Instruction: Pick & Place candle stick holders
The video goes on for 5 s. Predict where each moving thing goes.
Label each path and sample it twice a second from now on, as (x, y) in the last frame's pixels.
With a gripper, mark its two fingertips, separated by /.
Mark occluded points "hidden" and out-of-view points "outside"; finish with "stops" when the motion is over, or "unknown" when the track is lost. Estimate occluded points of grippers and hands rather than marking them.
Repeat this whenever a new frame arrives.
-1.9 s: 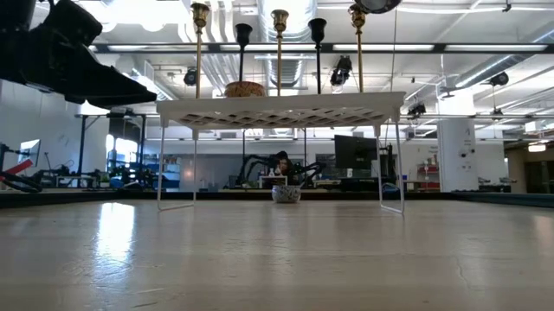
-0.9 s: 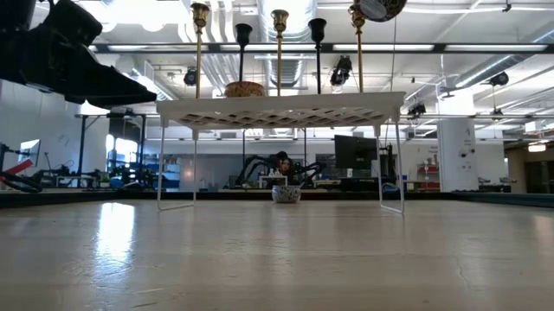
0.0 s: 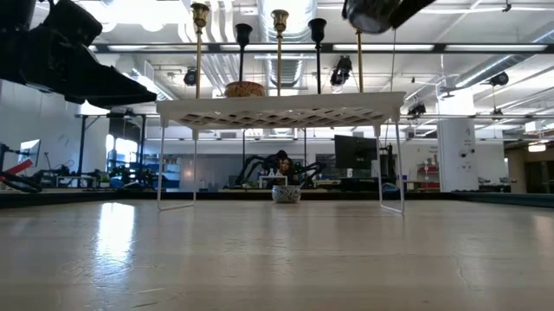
dark patterned candle tin: (372, 11) (362, 37) (353, 49) (345, 61) (337, 73) (336, 80) (335, 82) (336, 85) (332, 86) stops
robot's right gripper: (390, 24)/(350, 16) (380, 55)/(340, 46) (366, 65)/(326, 57) (360, 71)/(321, 65) (357, 86)/(318, 80) (354, 92)/(317, 87) (354, 95)/(317, 90) (356, 98)/(318, 93) (354, 98)/(313, 92) (352, 100)/(311, 93) (353, 95)/(311, 87)

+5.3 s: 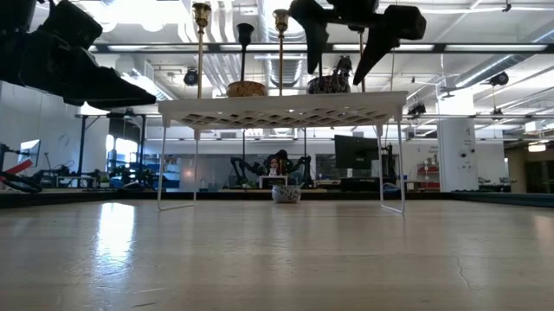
robot's right gripper: (354, 84)/(312, 75) (361, 42)/(324, 35) outside outside (433, 5)/(448, 15) outside outside (406, 29)/(424, 29) (375, 62)/(391, 59) (343, 85)/(356, 87) (327, 105)/(338, 108)

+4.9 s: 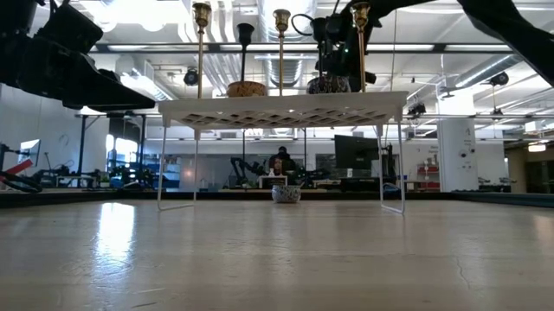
robot's right gripper: (331, 103)/(342, 105) (312, 111)/(323, 116) (301, 127)/(312, 131) (296, 146)/(312, 147) (288, 147)/(307, 150) (284, 154)/(302, 158) (280, 162)/(297, 166) (282, 175)/(299, 178) (277, 179)/(295, 183) (272, 177)/(290, 182) (274, 200)/(292, 202)

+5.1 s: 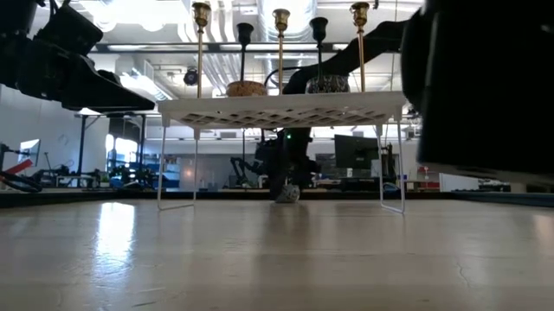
white and blue patterned candle tin: (287, 194) (287, 194) (287, 193) (296, 186) (319, 153) hidden (418, 78) (432, 56) (415, 31) (341, 23) (266, 15)
robot's right gripper: (273, 200)/(291, 201) (272, 200)/(287, 201) (273, 200)/(290, 202) (283, 190)/(299, 189) (305, 161)/(321, 161) (333, 125)/(349, 126) (384, 99)/(401, 102) (421, 63)/(441, 75) (431, 25)/(451, 48) outside/(356, 18) outside/(262, 27)

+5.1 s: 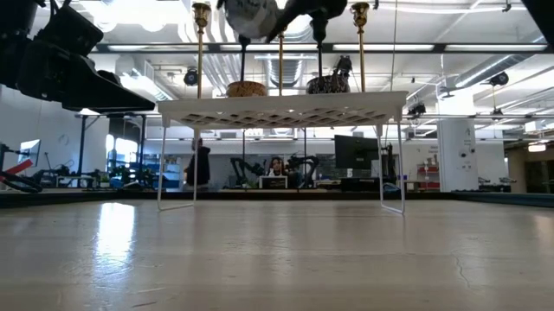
white and blue patterned candle tin: (251, 13) (244, 14) (238, 16) (234, 11) (238, 1) (255, 0) (271, 4) (276, 16) (281, 27) (284, 43) (286, 57)
robot's right gripper: (226, 6)/(266, 37) (236, 36)/(277, 56) (232, 35)/(272, 56) (212, 6)/(238, 36) outside/(224, 6) outside/(239, 9) outside/(248, 3) (303, 34)/(259, 23) (303, 44)/(259, 35) (304, 59)/(263, 50) (297, 78)/(259, 69)

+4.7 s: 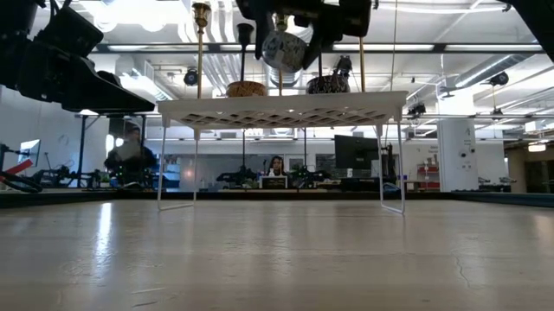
white and blue patterned candle tin: (285, 51) (286, 61) (287, 71) (287, 77) (285, 79) (280, 91) stops
robot's right gripper: (304, 65)/(263, 56) (300, 84)/(261, 75) (306, 89)/(267, 82) (305, 91)/(266, 83) (304, 91)/(263, 82) (304, 91)/(260, 79) (295, 40)/(252, 25) outside outside outside outside

